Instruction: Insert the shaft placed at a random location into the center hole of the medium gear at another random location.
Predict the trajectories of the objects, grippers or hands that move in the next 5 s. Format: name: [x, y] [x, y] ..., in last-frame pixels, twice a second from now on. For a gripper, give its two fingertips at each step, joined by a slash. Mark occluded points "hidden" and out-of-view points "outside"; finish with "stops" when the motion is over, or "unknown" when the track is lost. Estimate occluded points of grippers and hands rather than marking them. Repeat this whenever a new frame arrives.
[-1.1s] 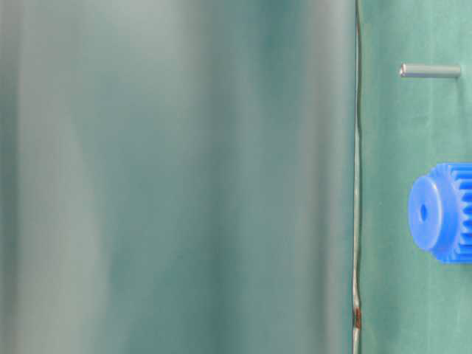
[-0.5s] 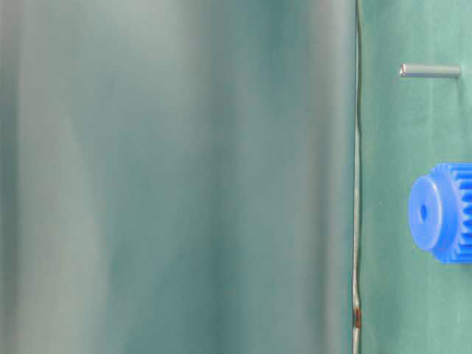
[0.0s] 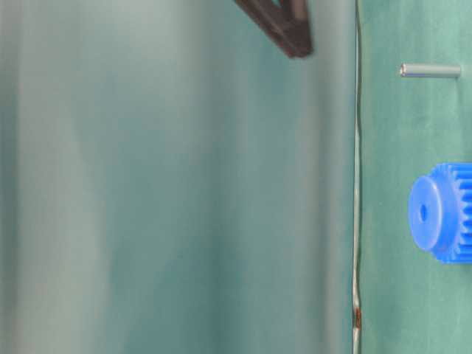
silver metal shaft: [431, 71] [431, 71] [430, 71] [423, 75] [395, 86] [366, 98] [366, 172] [368, 209] [389, 211] [394, 214] [373, 215]
black robot gripper: [306, 55]/[294, 55] [389, 76]/[368, 72] [413, 78]/[393, 74] [400, 81]/[393, 80] [371, 93]/[365, 91] [342, 104]/[337, 102] [340, 178]/[335, 175] [341, 216]/[337, 212] [363, 221]/[358, 217] [368, 226]/[363, 223] [347, 226]/[342, 222]

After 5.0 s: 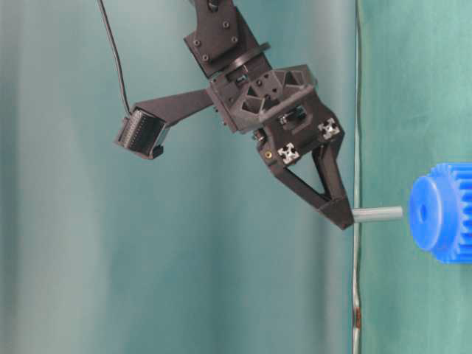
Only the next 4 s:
silver metal shaft: [373, 215] [398, 215] [418, 215] [437, 214] [445, 214] stops
black robot gripper: [347, 226]/[342, 222] [373, 228]/[368, 224] [394, 226]/[388, 222] [414, 224]/[408, 220] [419, 225]/[412, 220] [412, 227]/[401, 219] [405, 230]/[391, 219] [385, 210]/[371, 199] [367, 189]/[355, 179]

